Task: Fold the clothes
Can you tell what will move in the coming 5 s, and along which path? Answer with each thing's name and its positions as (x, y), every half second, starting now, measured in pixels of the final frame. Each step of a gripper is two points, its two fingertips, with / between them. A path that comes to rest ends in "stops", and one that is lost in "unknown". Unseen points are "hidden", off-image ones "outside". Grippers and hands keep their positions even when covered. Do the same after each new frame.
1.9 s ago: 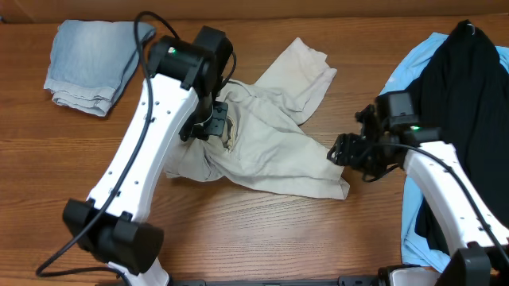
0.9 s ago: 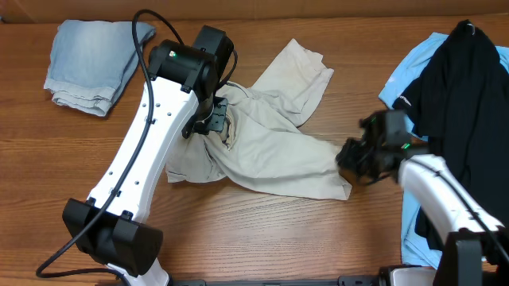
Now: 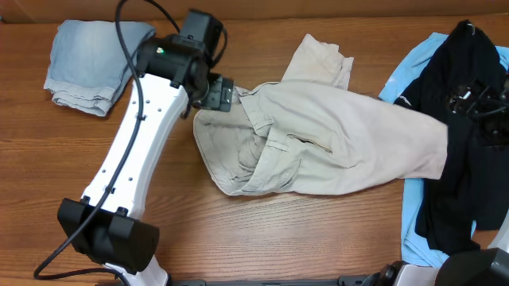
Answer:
robot's left gripper: (175, 94)/(219, 98) (174, 79)/(209, 79) (174, 84)/(207, 83) (172, 85)/(205, 84) (172, 86)/(205, 85) (172, 85)/(205, 86) (173, 85)/(206, 86) (173, 84)/(206, 84) (180, 70)/(212, 72) (213, 96)/(239, 105) (180, 96)/(202, 100)
robot's right gripper: (441, 96)/(473, 122) (309, 112)/(347, 117) (256, 139)/(294, 137) (278, 161)/(316, 158) (267, 205)/(306, 199) (271, 239)/(309, 237) (257, 191)/(300, 190) (270, 189)/(306, 182) (315, 187)/(315, 187) (311, 196)/(311, 196) (310, 193)/(311, 193)

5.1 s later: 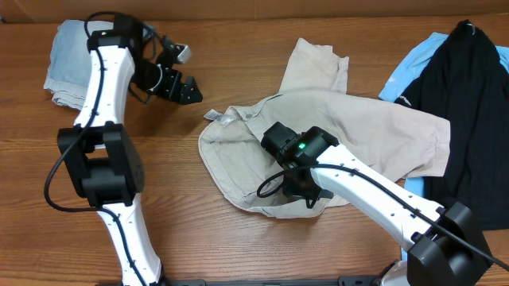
beige shorts: (314, 141) (314, 141) (314, 141) (314, 139) (306, 118) (300, 70) (293, 61) (268, 77) (259, 62) (258, 58) (263, 100)
robot's left gripper: (180, 92)/(202, 98) (202, 108)/(223, 120) (211, 111)/(232, 123) (221, 125)/(222, 126) (213, 72)/(213, 72) outside outside outside outside (157, 40)/(157, 40) (175, 113)/(175, 113)
robot's right gripper: (309, 192)/(310, 192) (307, 190)/(308, 190) (305, 188)/(305, 188) (302, 184)/(302, 184) (315, 151)/(315, 151) (411, 65)/(411, 65) (447, 61)/(447, 61) (417, 43)/(418, 43) outside (363, 48)/(363, 48) (350, 128)/(350, 128)

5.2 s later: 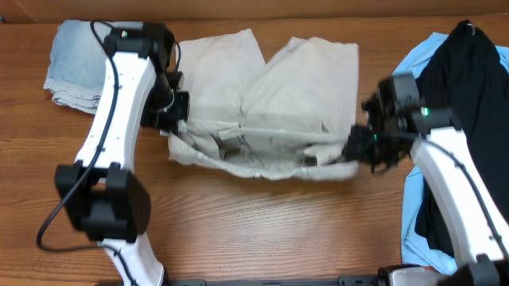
beige shorts: (264, 111) (266, 141) (266, 141) (266, 142) (275, 143) (289, 144) (292, 145) (292, 145) (265, 134) (229, 141) (230, 138)
robot's left gripper: (173, 136)/(174, 136) (151, 172)/(191, 171) (157, 103)/(195, 101) (167, 89)/(204, 87) (176, 74)/(212, 76) (240, 45)/(274, 57) (287, 66)/(312, 85) (292, 78)/(314, 102) (239, 82)/(269, 91) (173, 110)/(206, 107) (181, 114)/(215, 110)
robot's right gripper: (349, 161)/(352, 161) (333, 176)/(367, 188) (329, 161)/(350, 166) (312, 195)/(328, 198) (336, 175)/(351, 188) (360, 156)/(384, 175) (378, 129)/(409, 149) (379, 131)/(410, 151) (377, 132)/(408, 153) (332, 134)/(362, 147) (316, 133)/(334, 137)

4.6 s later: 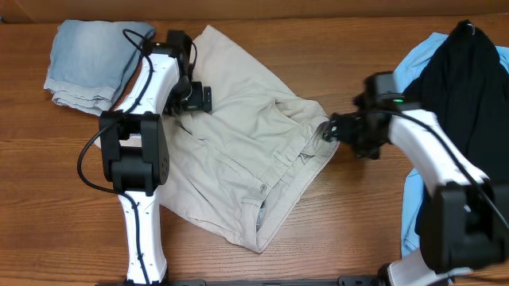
beige shorts: (221, 143) (233, 137) (244, 131) (251, 127) (251, 127) (251, 127) (251, 127) (251, 127) (251, 128) (252, 126) (244, 122)
robot's left gripper: (174, 117)/(207, 114) (181, 99)/(216, 94) (179, 52)/(216, 47) (149, 40)/(191, 36) (100, 58)/(155, 49) (117, 141)/(158, 130) (127, 164)/(162, 157) (131, 163)/(154, 160) (145, 173)/(145, 173) (141, 153)/(141, 153) (118, 113)/(119, 113)
robot's right gripper: (320, 139)/(351, 150) (322, 124)/(334, 127) (355, 87)/(362, 89) (359, 68)/(393, 82) (337, 133)/(381, 140) (308, 180)/(348, 183) (303, 183)/(341, 186) (302, 181)/(335, 184) (294, 205)/(320, 204) (305, 218)/(308, 218) (344, 185)/(344, 185)

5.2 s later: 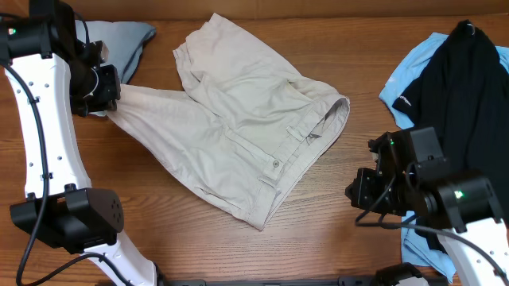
beige shorts: (237, 123) (237, 123) (237, 123) (237, 123) (237, 122) (237, 115) (257, 120) (273, 140) (273, 136) (276, 132) (283, 133)
robot's left gripper: (115, 108)/(115, 108) (120, 101)/(121, 101) (121, 99)/(121, 99) (121, 99)/(121, 99) (121, 96)/(121, 96) (119, 90)/(119, 90) (135, 95)/(135, 95) (155, 96)/(155, 96) (168, 76)/(168, 76) (195, 75)/(196, 75) (169, 72)/(206, 71)
robot's right gripper: (346, 193)/(348, 193) (280, 202)/(298, 198) (261, 216)/(278, 207) (247, 201)/(280, 202) (238, 195)/(256, 198) (256, 190)/(256, 190) (335, 179)/(335, 179) (369, 200)/(369, 200) (364, 171)/(364, 171) (377, 137)/(377, 137) (372, 126)/(406, 142)

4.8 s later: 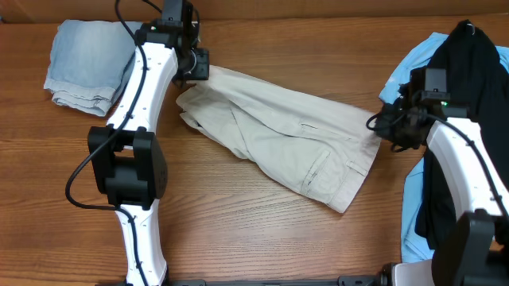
beige shorts: (283, 133) (283, 133) (283, 133) (280, 133) (281, 135) (296, 146) (306, 141) (310, 131) (301, 129) (289, 129) (287, 128)
robot's left gripper: (181, 72)/(205, 71) (165, 69)/(202, 72) (167, 71)/(204, 76) (167, 71)/(204, 76) (170, 77)/(206, 82) (218, 88)/(219, 88) (227, 114)/(227, 114) (237, 125)/(237, 125) stops
robot's right gripper: (378, 127)/(391, 133) (362, 140)/(395, 159) (347, 159)/(376, 179) (335, 161)/(351, 173) (345, 169)/(346, 170) (371, 173)/(373, 174) (376, 153)/(378, 154) (361, 117)/(362, 118) (292, 106)/(293, 107) (256, 108)/(258, 109) (327, 101)/(329, 102)

